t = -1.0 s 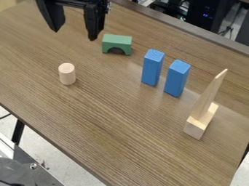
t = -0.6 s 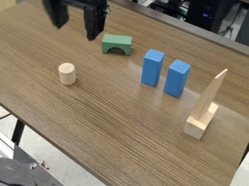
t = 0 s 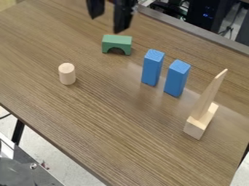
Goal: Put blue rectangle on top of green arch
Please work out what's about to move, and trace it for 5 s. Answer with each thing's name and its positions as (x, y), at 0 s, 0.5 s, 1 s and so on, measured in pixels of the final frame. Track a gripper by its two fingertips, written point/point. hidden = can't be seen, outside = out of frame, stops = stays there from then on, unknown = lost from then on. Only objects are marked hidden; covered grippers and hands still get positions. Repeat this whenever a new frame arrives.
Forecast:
blue rectangular block: (153, 68) (153, 68) (153, 68) (153, 68) (153, 68) (153, 68) (147, 63) (147, 29) (138, 12) (125, 9) (118, 12)
black robot gripper: (93, 19)/(116, 33) (111, 36)/(137, 48) (120, 47)/(146, 57) (127, 51)/(154, 62) (130, 54)/(158, 63) (135, 55)/(161, 65) (138, 57)/(156, 65) (138, 25)/(156, 30) (128, 9)/(146, 11) (116, 7)/(134, 8) (109, 10)/(127, 11)

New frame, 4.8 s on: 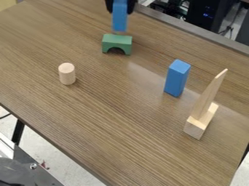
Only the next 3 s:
blue rectangular block: (120, 14) (115, 11) (113, 16) (110, 21) (110, 22) stops
black robot gripper: (111, 12)/(129, 14) (106, 9)/(124, 10) (103, 14)/(122, 15) (101, 19)/(120, 20) (100, 20)/(120, 21) (100, 21)/(120, 22) (100, 22)/(119, 23)

